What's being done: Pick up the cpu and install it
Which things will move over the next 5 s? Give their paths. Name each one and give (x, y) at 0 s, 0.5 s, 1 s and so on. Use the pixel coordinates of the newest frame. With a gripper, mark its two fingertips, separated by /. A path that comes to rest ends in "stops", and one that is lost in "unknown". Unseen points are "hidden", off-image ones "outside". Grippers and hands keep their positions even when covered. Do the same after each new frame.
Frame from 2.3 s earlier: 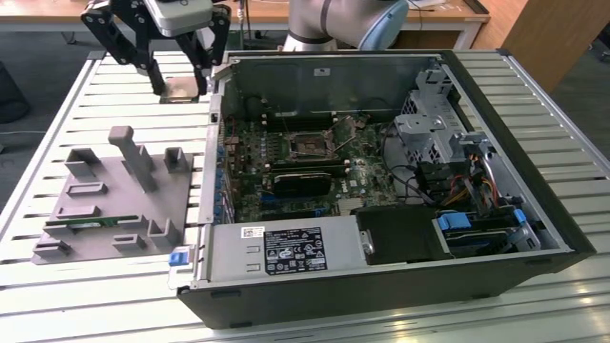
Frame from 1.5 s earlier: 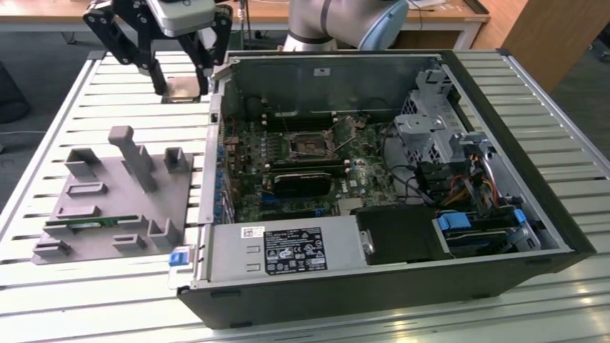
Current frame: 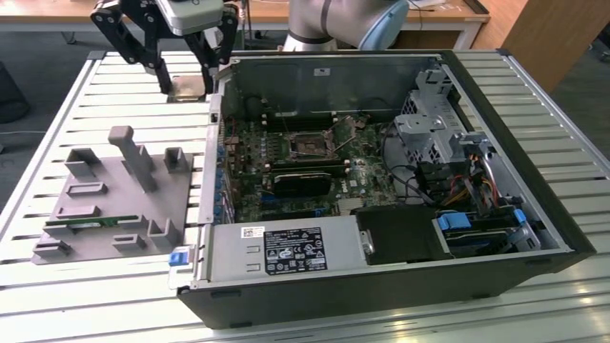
silver square CPU: (186, 88) (192, 87) (197, 87) (201, 87) (203, 87) (205, 87) (207, 87) (209, 87) (211, 87) (214, 85) (217, 84)
gripper: (208, 98)/(172, 98) (214, 96)/(177, 96) (219, 96)/(182, 96) (223, 96)/(186, 96) (225, 96)/(189, 96) (226, 96)/(190, 96) (228, 96)/(192, 96) (229, 96)/(193, 96) (232, 96)/(196, 95) (235, 94)/(199, 94) (238, 93)/(202, 93)

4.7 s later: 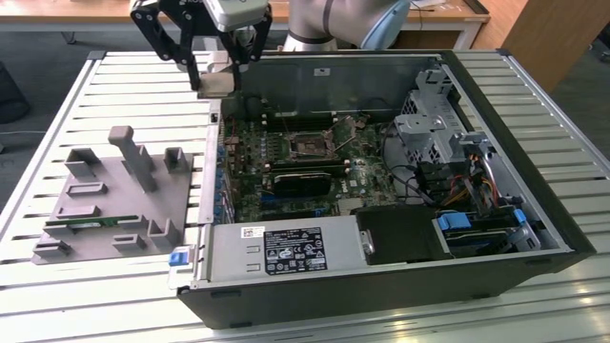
silver square CPU: (215, 85) (218, 84) (221, 84) (224, 83) (227, 83) (230, 82) (234, 81) (238, 81) (241, 79) (246, 78) (251, 77)
gripper: (236, 94)/(201, 94) (239, 93)/(203, 93) (241, 92)/(206, 92) (244, 92)/(208, 92) (246, 92)/(211, 92) (249, 92)/(214, 91) (252, 91)/(217, 91) (256, 89)/(221, 89) (259, 87)/(225, 87) (262, 86)/(228, 86) (266, 86)/(232, 86)

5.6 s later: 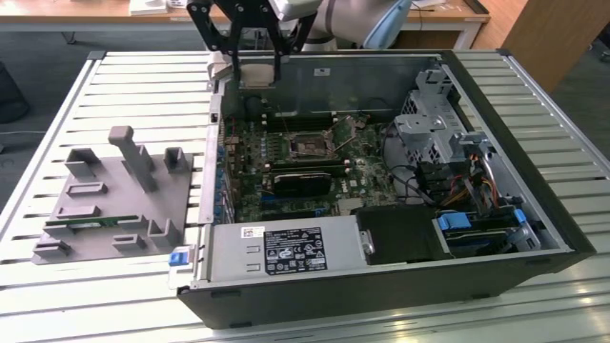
silver square CPU: (256, 76) (261, 75) (265, 74) (269, 73) (275, 71) (281, 69) (288, 67) (294, 65) (301, 63) (307, 62) (312, 61)
gripper: (273, 84)/(240, 84) (278, 83)/(245, 83) (282, 82)/(249, 82) (285, 82)/(253, 81) (288, 81)/(255, 81) (293, 80)/(260, 80) (302, 76)/(270, 76) (308, 73)/(277, 73) (315, 71)/(284, 70) (320, 69)/(290, 69) (327, 68)/(296, 68)

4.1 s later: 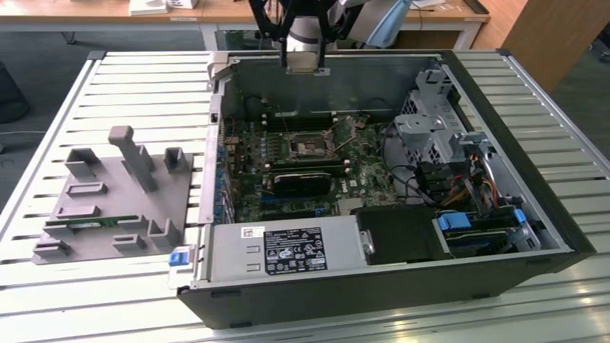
silver square CPU: (302, 63) (308, 62) (313, 61) stops
gripper: (316, 70)/(285, 70) (322, 69)/(291, 69) (328, 68)/(297, 68) (331, 68)/(301, 67) (332, 68)/(301, 67) (332, 68)/(301, 67) stops

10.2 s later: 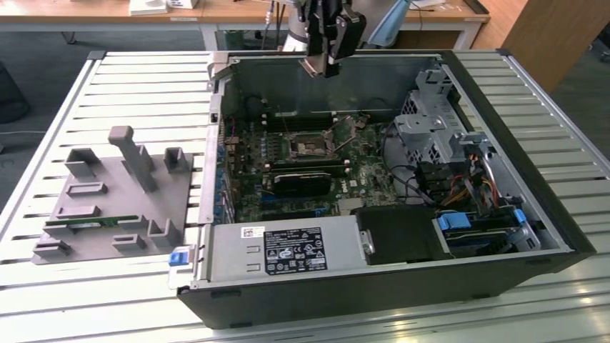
silver square CPU: (316, 65) (316, 65) (316, 65) (316, 66) (316, 67) (316, 69) (315, 71) (315, 73) (315, 76) stops
gripper: (329, 81)/(315, 64) (329, 81)/(316, 64) (329, 82)/(316, 64) (329, 82)/(316, 65) (329, 84)/(316, 66) (329, 85)/(316, 67) (328, 87)/(316, 69) (328, 89)/(316, 71) (327, 91)/(316, 74) (325, 95)/(317, 77) (324, 97)/(318, 78)

